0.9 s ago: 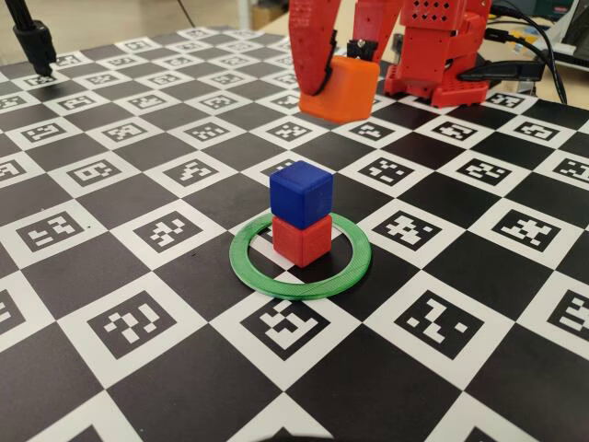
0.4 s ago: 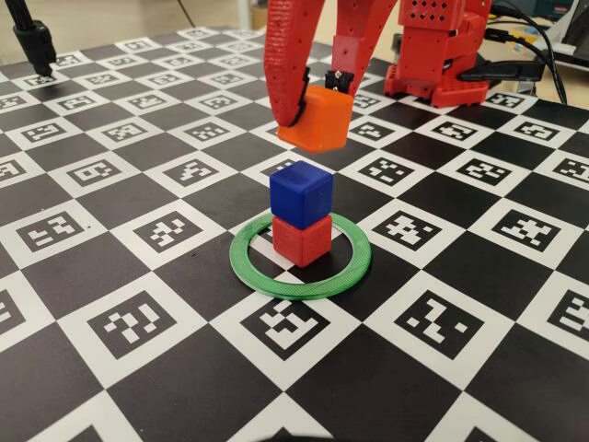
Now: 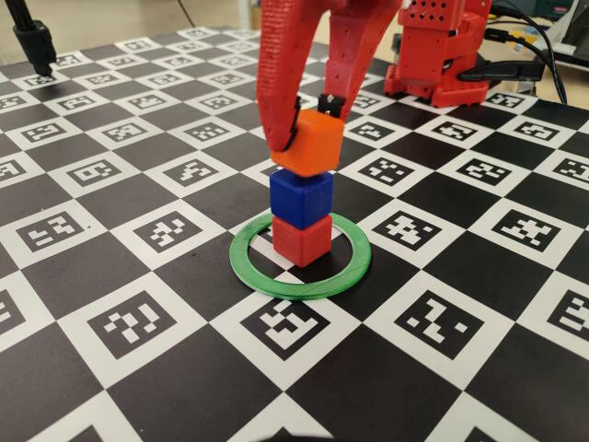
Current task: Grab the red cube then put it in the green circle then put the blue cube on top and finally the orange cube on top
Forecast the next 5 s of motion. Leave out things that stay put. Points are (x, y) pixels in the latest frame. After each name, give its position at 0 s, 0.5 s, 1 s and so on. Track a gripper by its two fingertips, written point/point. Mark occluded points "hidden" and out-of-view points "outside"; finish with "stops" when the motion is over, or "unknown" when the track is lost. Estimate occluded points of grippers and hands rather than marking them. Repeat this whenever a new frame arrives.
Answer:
red robot gripper: (279, 151)/(326, 136) (271, 155)/(317, 142) (232, 160)/(317, 147) (227, 127)/(323, 128) outside outside outside (341, 32)/(345, 30) (345, 65)/(351, 64) (350, 99)/(357, 98) (352, 119)/(360, 119)

